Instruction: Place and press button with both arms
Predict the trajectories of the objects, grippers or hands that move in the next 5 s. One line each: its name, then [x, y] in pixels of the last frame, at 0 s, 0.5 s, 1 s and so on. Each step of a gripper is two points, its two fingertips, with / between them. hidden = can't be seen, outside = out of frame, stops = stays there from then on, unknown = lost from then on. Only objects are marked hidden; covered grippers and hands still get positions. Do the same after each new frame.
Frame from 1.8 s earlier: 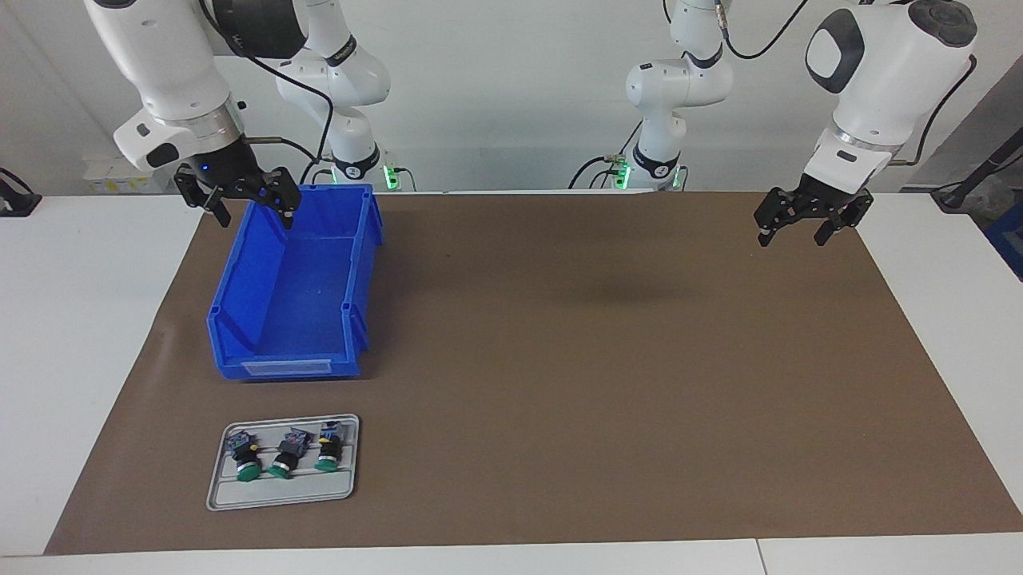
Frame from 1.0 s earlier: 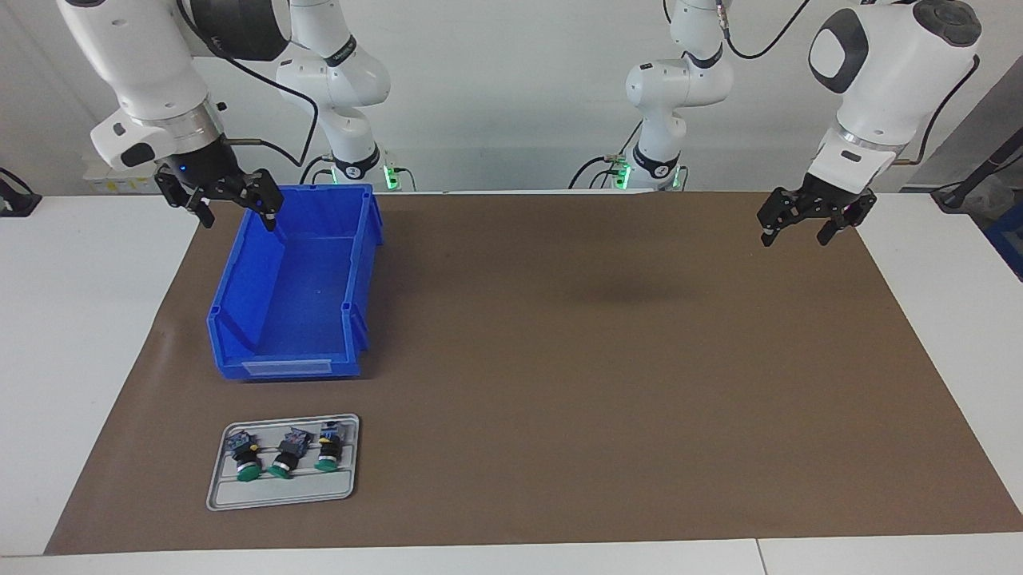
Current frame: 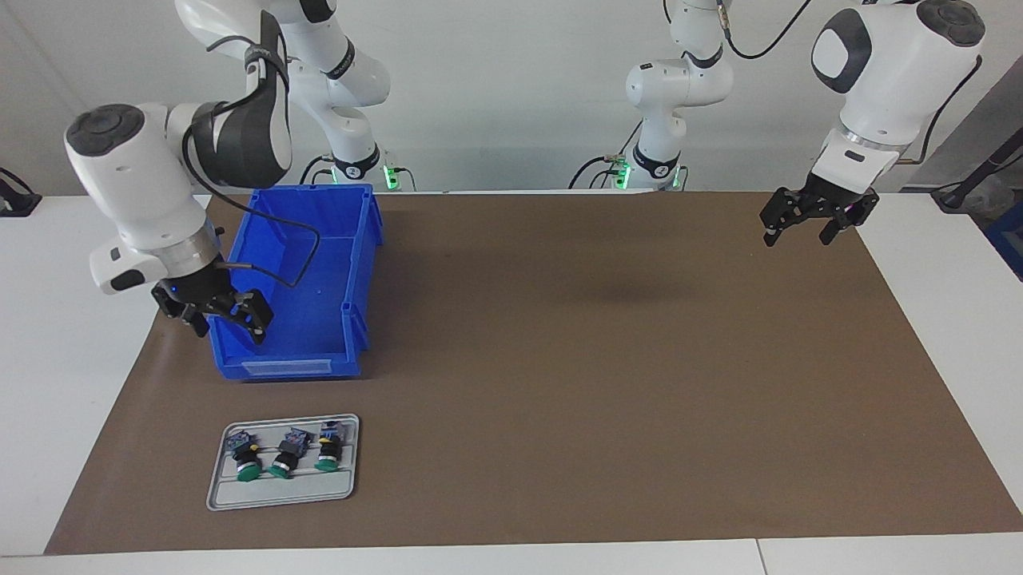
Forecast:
green-capped push button: [289, 454] [289, 454] [289, 454] [289, 454] [289, 454] [273, 449] [320, 426] [432, 385] [508, 350] [545, 331] [561, 324]
robot's right gripper: [210, 354]/[260, 363] [222, 419]/[269, 431] [249, 436]/[292, 449] [259, 442]/[299, 455] [276, 445]/[301, 452] [268, 443]/[287, 450] [315, 406]/[330, 419] [433, 375]/[442, 391] [528, 328]/[534, 344] [560, 318]/[564, 332] [563, 319]/[566, 333]

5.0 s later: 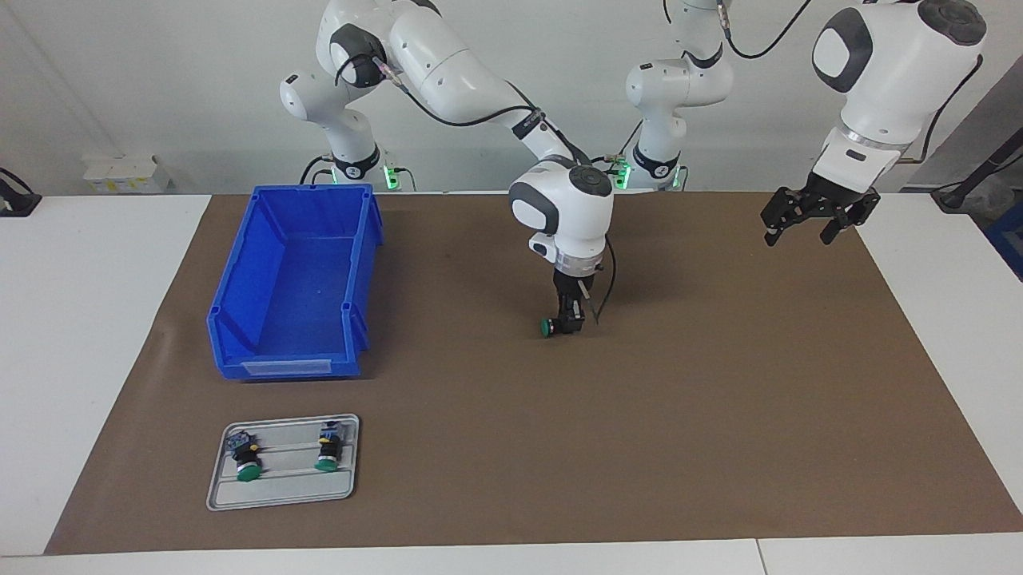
robot's left gripper: [774, 241]/[826, 238] [774, 241]/[826, 238] [763, 241]/[816, 239] [699, 247]/[751, 258] [630, 259]/[675, 285] [565, 263]/[597, 297] [565, 271]/[591, 306] [553, 279]/[575, 314] [553, 303]/[573, 338] [561, 314]/[577, 349] [547, 302]/[560, 337]
robot's right gripper: [563, 319]/[566, 333] [556, 304]/[562, 337] [506, 300]/[512, 335] [421, 295]/[431, 331] [315, 251]/[345, 282] [241, 231]/[289, 249] [216, 224]/[272, 232] [225, 222]/[282, 228] stops

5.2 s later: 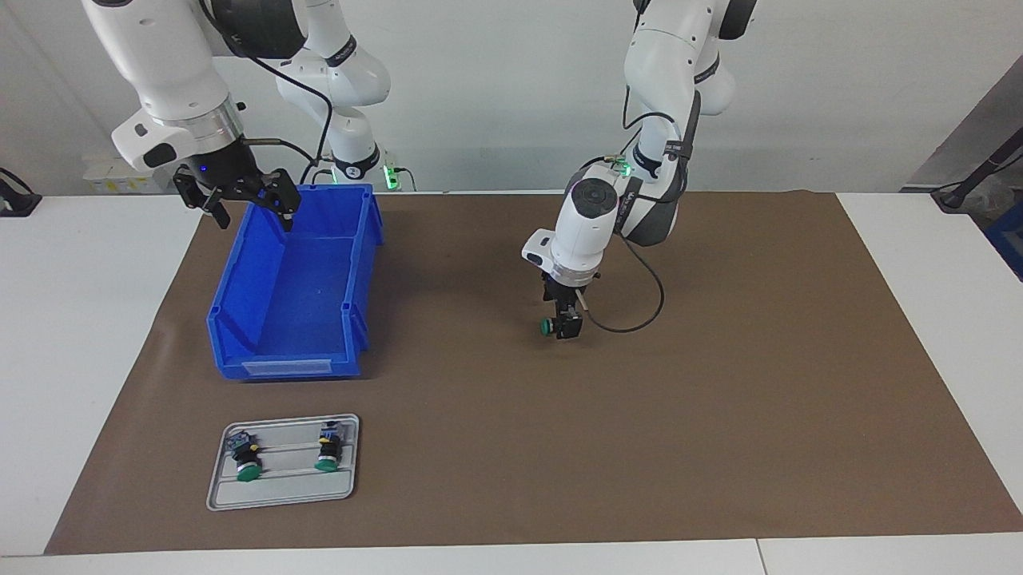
green-capped push button: [561, 324] [561, 324] [561, 325] [561, 326] [561, 326] [566, 334] [599, 338] [635, 329] [632, 314] [614, 310] [589, 307]
robot's left gripper: [549, 301]/[563, 336] [548, 307]/[563, 340] [541, 305]/[556, 338] [541, 308]/[553, 336] [545, 321]/[551, 334] [550, 333]/[560, 347] [581, 337]/[594, 352] [627, 325]/[637, 343] [619, 307]/[628, 325] [599, 304]/[608, 321] [576, 299]/[585, 316]

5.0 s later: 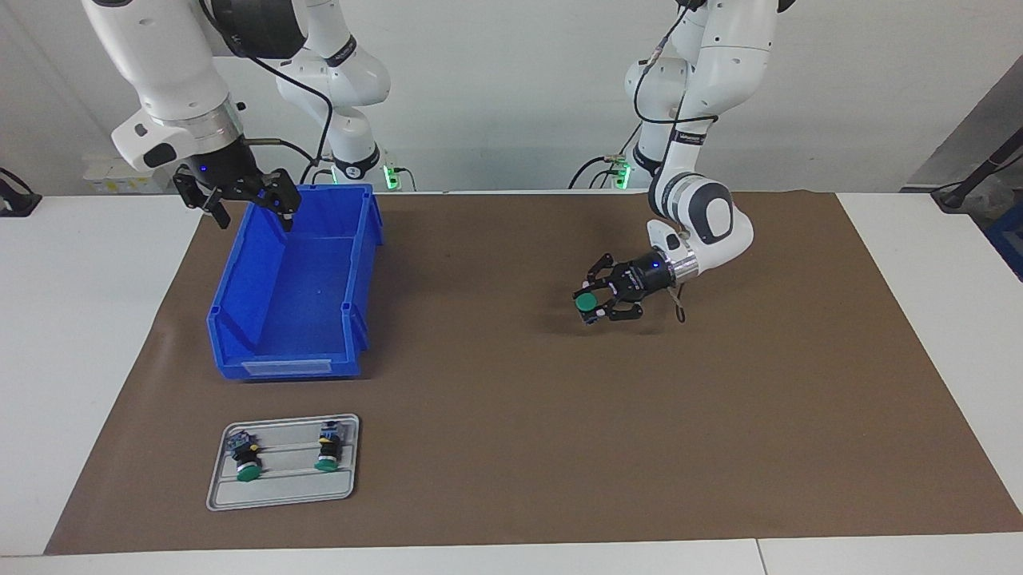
robot's left gripper: [576, 299]/[585, 316] [578, 302]/[587, 318] [575, 325]/[585, 341] [562, 304]/[570, 320] [561, 298]/[569, 314] [560, 291]/[573, 318] [563, 287]/[580, 323] [582, 296]/[602, 333] [603, 304]/[624, 347] [626, 299]/[637, 351] [653, 291]/[660, 344]

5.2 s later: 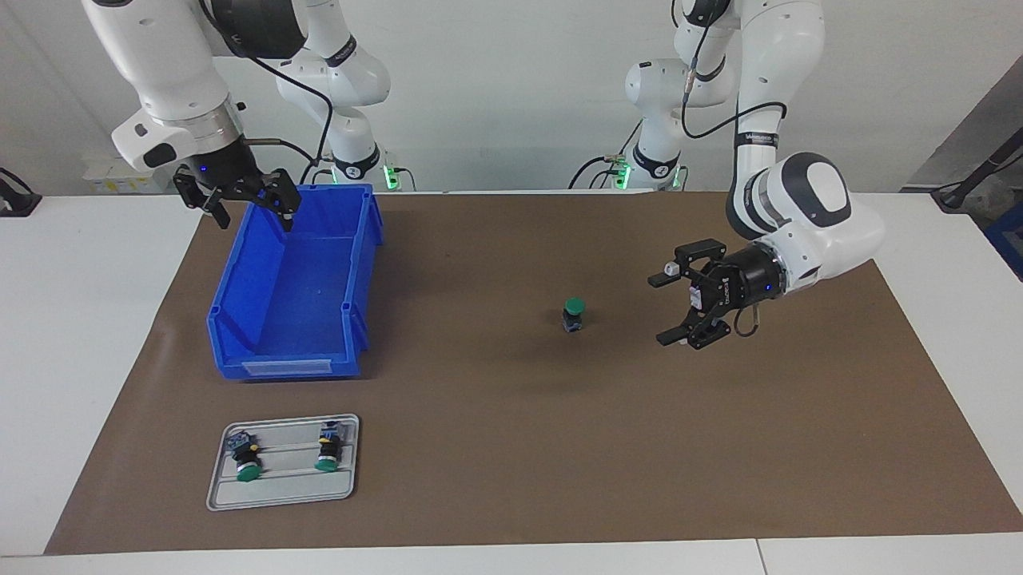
robot's left gripper: [657, 277]/[668, 329] [647, 271]/[681, 303] [603, 280]/[650, 290] [583, 282]/[600, 283] [585, 293]/[585, 293] [576, 300]/[576, 300] [575, 305]/[576, 305] [573, 307]/[574, 307] [598, 298]/[599, 298] [737, 282]/[738, 282] [766, 262]/[788, 262]
robot's right gripper: [228, 223]/[286, 226] [228, 223]/[286, 226] [228, 223]/[286, 226] [228, 223]/[286, 226] [228, 223]/[286, 226] [228, 223]/[286, 226] [228, 223]/[286, 226] [228, 223]/[286, 226] [229, 223]/[287, 226] [269, 233]/[327, 232] [362, 243]/[415, 244]

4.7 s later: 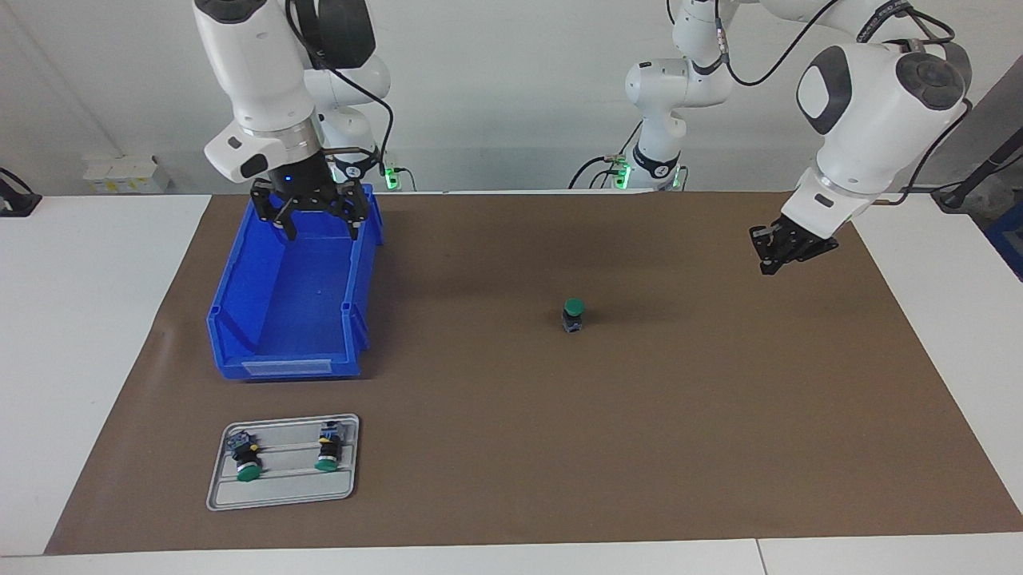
robot's left gripper: [772, 266]/[777, 266] [759, 259]/[800, 259] [760, 257]/[806, 257] [751, 255]/[806, 256] [746, 262]/[800, 263] [748, 249]/[803, 250] [747, 226]/[803, 228] [752, 238]/[806, 234] stops
robot's right gripper: [306, 236]/[362, 236] [418, 251]/[467, 252] [496, 272]/[540, 275] [543, 302]/[584, 307] [559, 310]/[596, 318] [554, 306]/[586, 321] [557, 307]/[584, 324] [561, 309]/[582, 323] [563, 307]/[583, 321] [567, 308]/[582, 318] [557, 298]/[574, 308]

